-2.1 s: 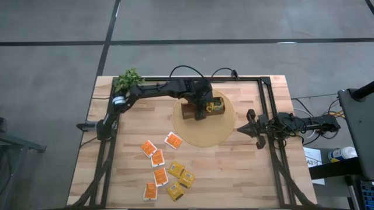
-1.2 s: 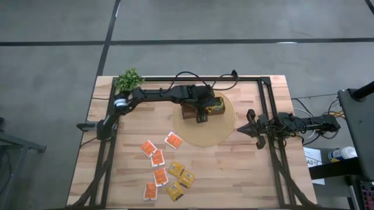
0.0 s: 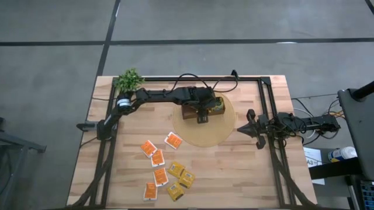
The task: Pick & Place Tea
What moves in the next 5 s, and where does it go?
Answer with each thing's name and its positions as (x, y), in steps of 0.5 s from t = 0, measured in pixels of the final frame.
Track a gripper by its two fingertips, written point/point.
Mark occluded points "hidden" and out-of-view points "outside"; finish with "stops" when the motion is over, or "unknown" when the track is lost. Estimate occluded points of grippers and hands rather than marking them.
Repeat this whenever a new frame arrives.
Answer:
robot's left gripper: (206, 105)/(207, 110) (207, 106)/(207, 110) (206, 106)/(206, 110) (206, 106)/(206, 106) (211, 98)/(211, 98) (210, 98)/(210, 98) (208, 90)/(208, 90) (210, 92)/(210, 92) (205, 95)/(205, 95) stops

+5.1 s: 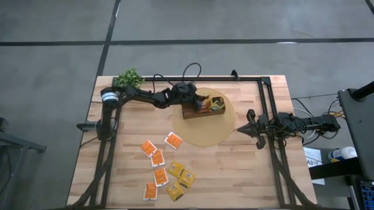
robot's left gripper: (205, 97)/(205, 97) (204, 97)/(205, 98) (203, 96)/(205, 98) (208, 95)/(210, 98) (214, 96)/(215, 100) (216, 97)/(217, 100) (216, 98)/(217, 102) (216, 98)/(217, 102) stops

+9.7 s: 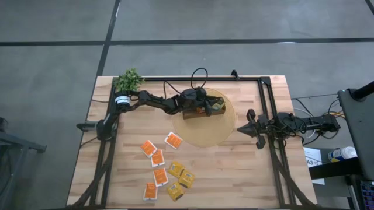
robot's left gripper: (216, 97)/(218, 100) (217, 99)/(218, 102) (217, 100)/(218, 103) (219, 101)/(219, 101) (218, 98)/(218, 98) (211, 92)/(211, 92) (213, 92)/(213, 92) (212, 95)/(212, 95) (216, 97)/(216, 97) stops

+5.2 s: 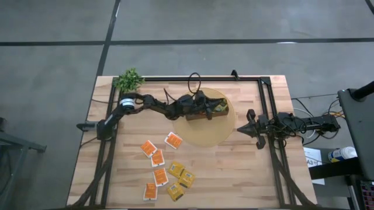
robot's left gripper: (219, 99)/(220, 101) (214, 106)/(215, 108) (211, 106)/(212, 108) (214, 102)/(215, 104) (216, 99)/(218, 103) (217, 99)/(219, 105) (218, 99)/(220, 105) (218, 101)/(219, 105) (220, 103)/(220, 103) (218, 101)/(218, 101) (217, 101)/(217, 101)

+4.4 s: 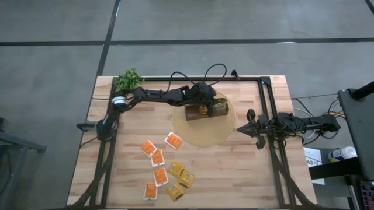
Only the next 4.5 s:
robot's left gripper: (218, 101)/(218, 101) (218, 101)/(218, 101) (219, 101)/(219, 101) (217, 101)/(217, 101) (218, 103)/(218, 103) (218, 103)/(218, 104) (218, 99)/(219, 102) (206, 103)/(208, 106) (207, 107)/(209, 113) (209, 110)/(210, 117)

